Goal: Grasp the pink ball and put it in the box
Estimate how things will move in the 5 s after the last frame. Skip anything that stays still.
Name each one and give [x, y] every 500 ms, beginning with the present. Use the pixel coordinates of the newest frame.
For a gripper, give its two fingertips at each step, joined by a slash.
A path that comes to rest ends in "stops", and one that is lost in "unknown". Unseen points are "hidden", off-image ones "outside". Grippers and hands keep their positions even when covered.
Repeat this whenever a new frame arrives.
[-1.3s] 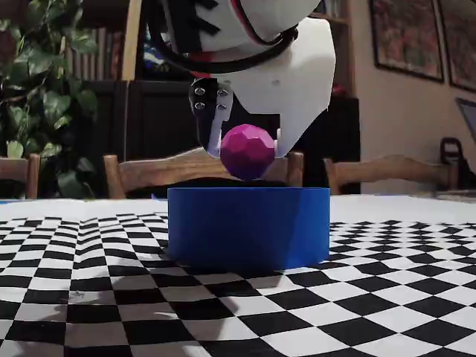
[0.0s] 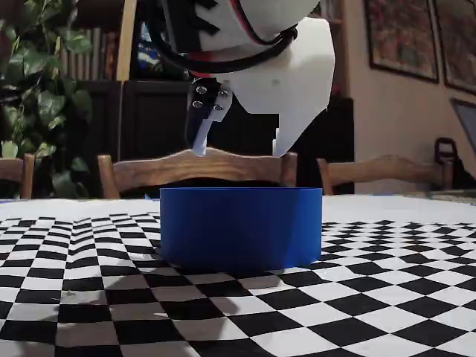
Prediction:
robot gripper: [199, 153]/[277, 154] [198, 158]/[279, 160] [216, 115]/[278, 120] [238, 59]/[277, 68] [261, 4]/[276, 16] [264, 19]/[275, 28] [266, 34]/[274, 41] [269, 49]/[273, 53] [273, 109]/[277, 114] [277, 162]/[279, 169] [278, 205]/[280, 214]

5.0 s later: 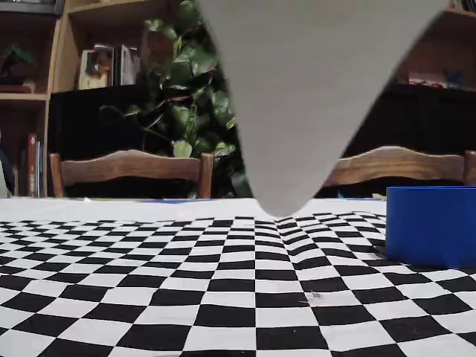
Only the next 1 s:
robot gripper: [278, 205]/[280, 214] [278, 216]/[281, 226] [279, 228]/[281, 238]

